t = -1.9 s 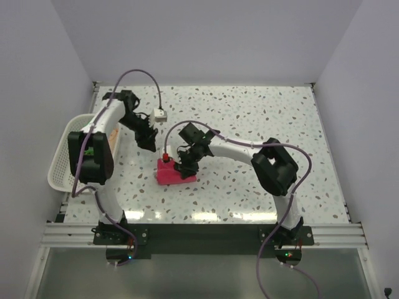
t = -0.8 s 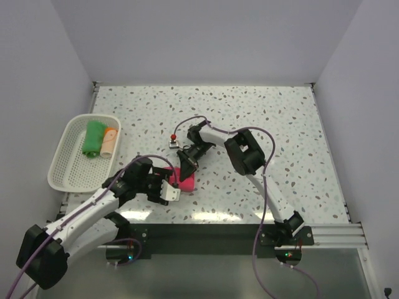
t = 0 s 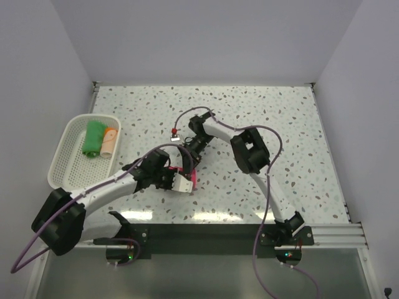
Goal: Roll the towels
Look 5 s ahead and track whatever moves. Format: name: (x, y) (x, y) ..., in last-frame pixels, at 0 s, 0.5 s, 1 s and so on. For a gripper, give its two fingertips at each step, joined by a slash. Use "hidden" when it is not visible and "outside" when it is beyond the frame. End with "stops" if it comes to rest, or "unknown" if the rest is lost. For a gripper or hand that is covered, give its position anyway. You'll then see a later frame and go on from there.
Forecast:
pink towel: (177, 178) (176, 175) (177, 172) (177, 172) (176, 172) (174, 170) (174, 167) (173, 171) (173, 174) (173, 174) hidden
robot's left gripper: (176, 179)/(175, 184) (175, 172)/(175, 176) (176, 168)/(176, 170) (176, 168)/(176, 170) (176, 167)/(176, 169) (165, 157)/(165, 162) (136, 139)/(141, 147) (155, 166)/(156, 185) (176, 168)/(173, 185) (177, 166)/(175, 179) (174, 170)/(173, 179)
robot's right gripper: (184, 175)/(186, 174) (211, 143)/(214, 136) (196, 168)/(197, 156) (184, 175)/(183, 161) (183, 174)/(183, 168) (181, 172)/(181, 167) (181, 169)/(181, 165) (180, 172)/(180, 169) (180, 174)/(180, 172) (180, 174)/(180, 173) (187, 169)/(188, 164)

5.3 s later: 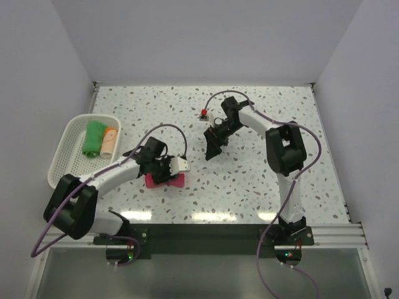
pink towel: (165, 180) (107, 136) (71, 132) (67, 135) hidden (82, 137) stops
robot's left gripper: (167, 172)/(168, 181) (106, 121)/(115, 126) (64, 126)/(74, 128) (64, 129)/(74, 131) (76, 135)/(85, 138) (80, 134)/(88, 137) (81, 136)/(90, 139) (81, 136)/(92, 140) (77, 133)/(92, 138) (71, 123)/(87, 129) (79, 93)/(100, 104)
robot's right gripper: (206, 159)/(210, 152) (214, 154)/(219, 147) (213, 153)/(219, 147) (213, 154)/(219, 148) (213, 155)/(220, 150) (214, 156)/(220, 151) (214, 156)/(220, 151) (214, 156)/(220, 151) (213, 155)/(219, 150) (213, 155)/(218, 150) (213, 151)/(220, 145)

